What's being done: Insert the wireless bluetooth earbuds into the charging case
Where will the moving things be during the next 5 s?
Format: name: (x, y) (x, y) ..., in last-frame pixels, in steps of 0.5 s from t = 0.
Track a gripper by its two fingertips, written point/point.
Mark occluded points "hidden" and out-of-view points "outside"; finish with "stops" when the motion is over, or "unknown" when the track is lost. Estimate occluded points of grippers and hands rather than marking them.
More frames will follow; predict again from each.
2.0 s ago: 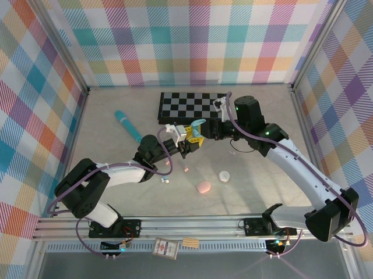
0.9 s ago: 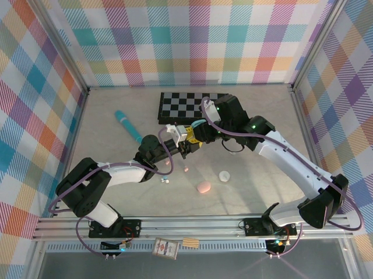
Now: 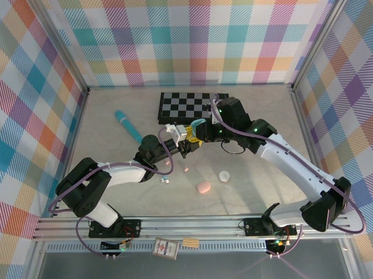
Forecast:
blue charging case: (198, 128) (198, 128) (198, 128) (199, 128) (199, 129) (200, 131) (200, 133) (201, 134) stops
robot's left gripper: (199, 130)/(203, 137) (199, 130)/(203, 136) (199, 130)/(203, 136) (200, 130)/(203, 136) (200, 131)/(203, 137) (200, 131)/(203, 137) (201, 135)/(204, 142) (201, 136)/(204, 143) stops
robot's right gripper: (196, 132)/(200, 132) (196, 130)/(202, 130) (203, 126)/(211, 126) (200, 130)/(208, 128) (202, 129)/(206, 128) (204, 128)/(207, 128) (198, 135)/(201, 134) (197, 137)/(201, 136) stops

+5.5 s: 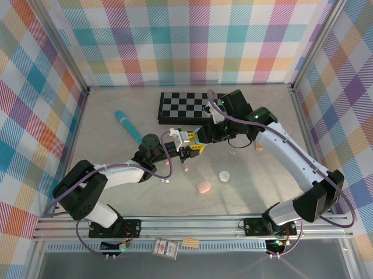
blue charging case: (202, 136) (202, 135) (201, 133) (201, 133) (201, 133) (201, 133) (200, 132) (201, 132) (201, 133) (201, 133) (192, 129)

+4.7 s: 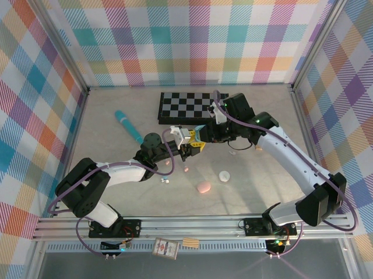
blue charging case: (202, 134) (185, 126) (168, 118) (156, 112) (147, 108) (143, 107) stops
blue earbud: hidden hidden (165, 117) (160, 114) (151, 110) (147, 108) stops
robot's left gripper: (202, 136)/(205, 142) (200, 133)/(203, 140) (169, 120)/(174, 124) (150, 115)/(156, 119) (143, 109)/(149, 113) (143, 110)/(150, 114) (143, 110)/(149, 113) (141, 109)/(147, 112) stops
robot's right gripper: (199, 138)/(203, 138) (200, 137)/(205, 136) (203, 144)/(209, 143) (177, 163)/(183, 162) (162, 176)/(167, 175) (159, 178)/(164, 177) (162, 174)/(167, 173) (162, 176)/(169, 175) (159, 176)/(166, 173) (166, 173)/(171, 171) (175, 171)/(179, 170)

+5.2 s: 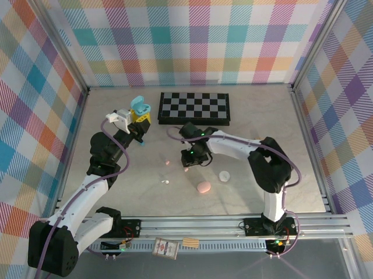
blue charging case: (140, 106) (143, 108) (147, 110) (150, 111) stops
blue earbud: (145, 108) (147, 110) (151, 112) (153, 113) stops
blue earbud: hidden (211, 164) (210, 164) (210, 165) (210, 165) (209, 166) (207, 168) (206, 170) (205, 171) (205, 172) (206, 175)
robot's left gripper: (140, 110)/(147, 113) (143, 111)/(149, 115) (146, 113)/(152, 117) (152, 115)/(157, 119) stops
robot's right gripper: (186, 165)/(190, 164) (207, 163)/(213, 162) (206, 159)/(213, 158) (206, 164)/(212, 164) (205, 163)/(211, 164) (209, 162)/(215, 162) (206, 166)/(209, 166) (204, 166)/(209, 167) (202, 169)/(208, 168) (206, 171)/(208, 170) (205, 175)/(208, 174)

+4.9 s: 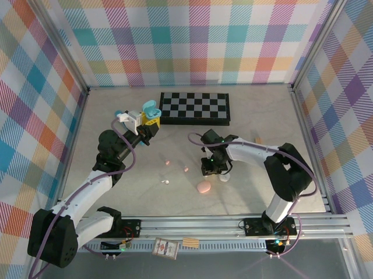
blue charging case: (152, 110) (151, 111) (150, 112) (151, 112) (151, 113) (155, 114) (164, 119) (180, 130) (191, 136) stops
blue earbud: (156, 112) (155, 113) (154, 114) (155, 114) (155, 114) (158, 116) (167, 121) (183, 133) (193, 138) stops
blue earbud: (206, 175) (205, 175) (205, 175) hidden hidden hidden hidden (205, 141) (199, 139) hidden hidden
robot's left gripper: (152, 114)/(158, 118) (151, 114)/(157, 118) (151, 115)/(157, 119) (152, 116)/(157, 119) (152, 116)/(157, 119) (152, 116)/(158, 119) (163, 121)/(168, 126) (180, 132)/(183, 138) (190, 138)/(191, 145) (191, 139)/(193, 146) (193, 140)/(194, 146)
robot's right gripper: (205, 174)/(208, 174) (199, 171)/(206, 169) (198, 171)/(204, 170) (199, 175)/(204, 173) (200, 177)/(205, 176) (203, 178)/(206, 177) (205, 163)/(208, 162) (203, 138)/(207, 137) (198, 137)/(201, 135) stops

